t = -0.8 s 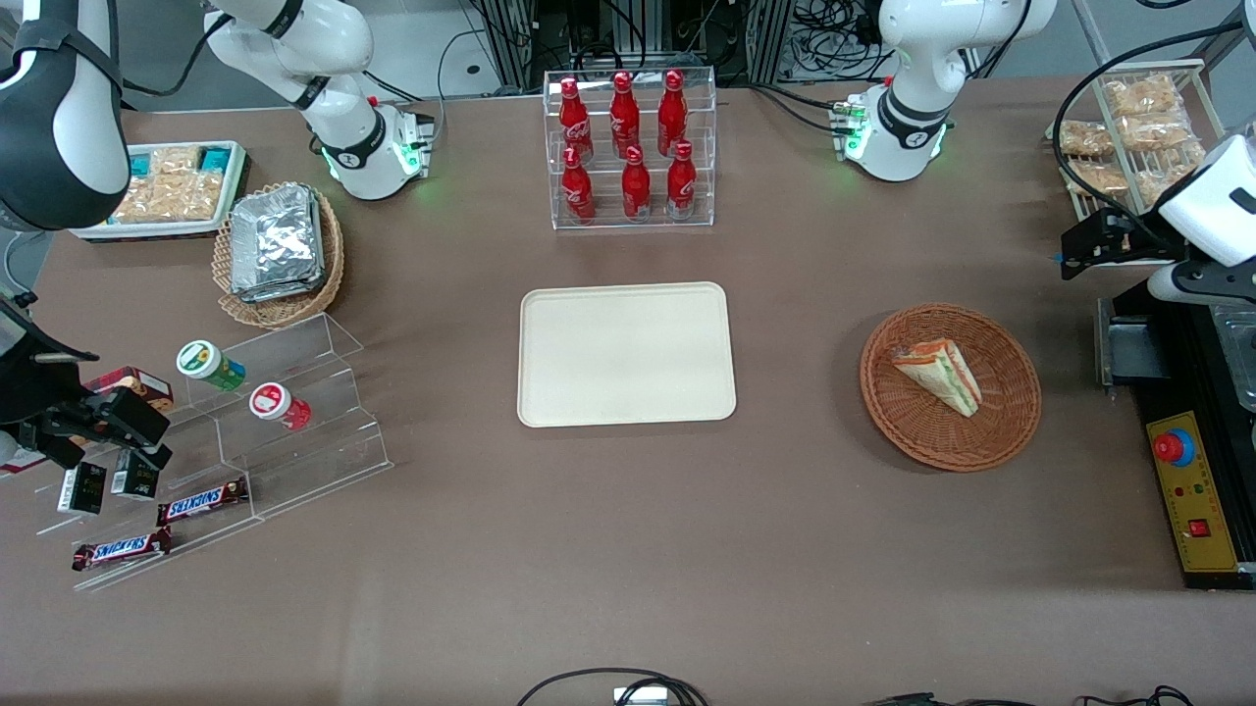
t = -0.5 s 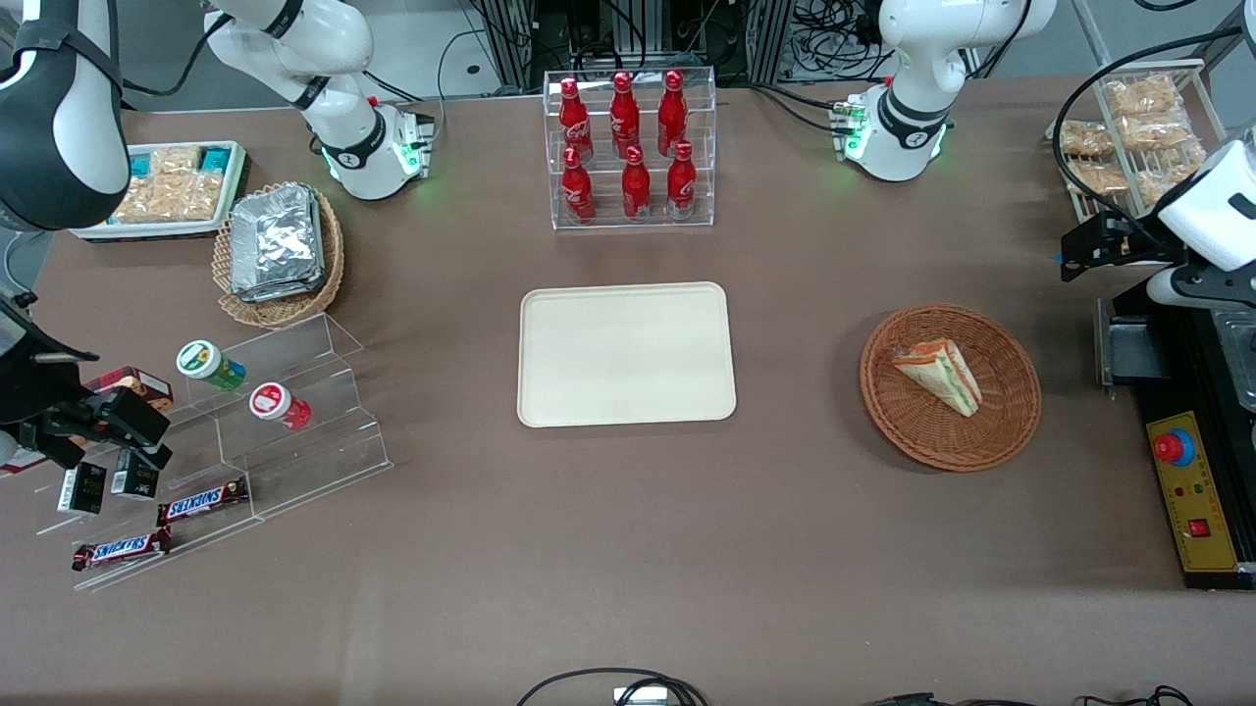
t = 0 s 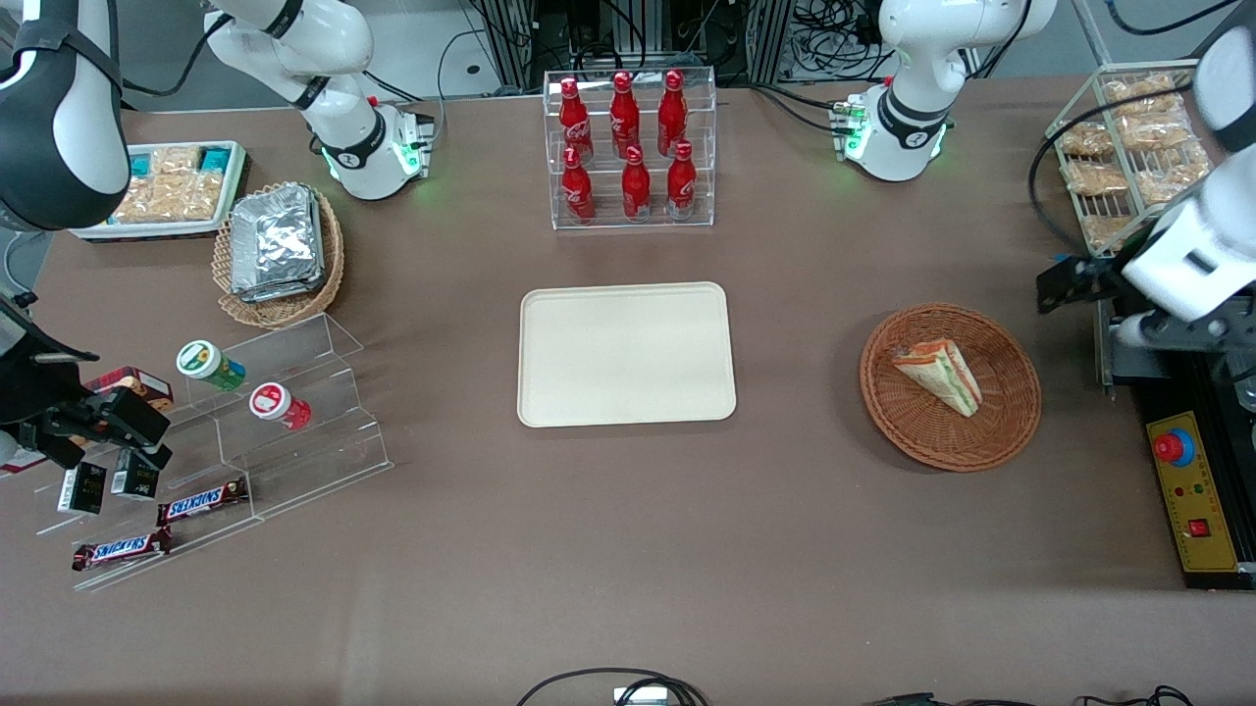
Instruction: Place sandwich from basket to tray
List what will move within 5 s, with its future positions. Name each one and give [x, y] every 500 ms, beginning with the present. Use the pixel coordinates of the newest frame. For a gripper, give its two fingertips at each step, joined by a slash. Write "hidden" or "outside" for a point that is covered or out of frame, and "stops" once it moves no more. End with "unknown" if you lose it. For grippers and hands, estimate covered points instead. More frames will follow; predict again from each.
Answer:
wrapped triangular sandwich: [942, 375] [942, 375] [942, 375] [942, 375] [942, 375] [942, 375] [943, 379] [949, 378] [920, 367] [830, 353] [751, 342]
gripper: [1041, 309]/[1122, 311] [995, 349]/[1061, 334] [959, 369]/[1008, 340] [938, 375]/[976, 341] [926, 384]/[958, 349] [916, 385]/[946, 351] [924, 379]/[937, 364] [939, 372]/[946, 365] [919, 355]/[929, 348] [817, 331]/[829, 327] [740, 314]/[752, 314]

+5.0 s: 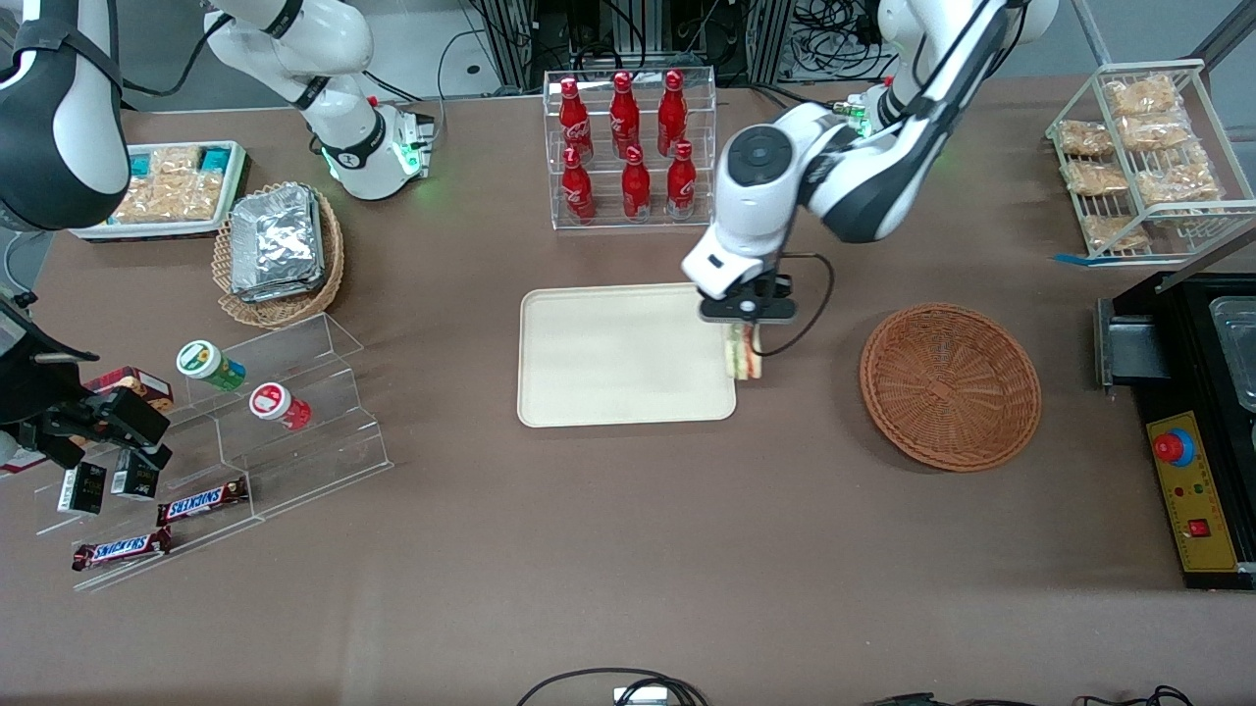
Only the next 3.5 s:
wrapped triangular sandwich: [744, 341] [687, 341] [671, 335] stops
gripper: [734, 314]/[745, 314] [679, 319]/[691, 320] [660, 313]/[669, 313] [652, 314]/[685, 316] [645, 333]/[697, 330] [717, 386]/[774, 364] [797, 397]/[856, 365] [930, 353]/[1001, 329]

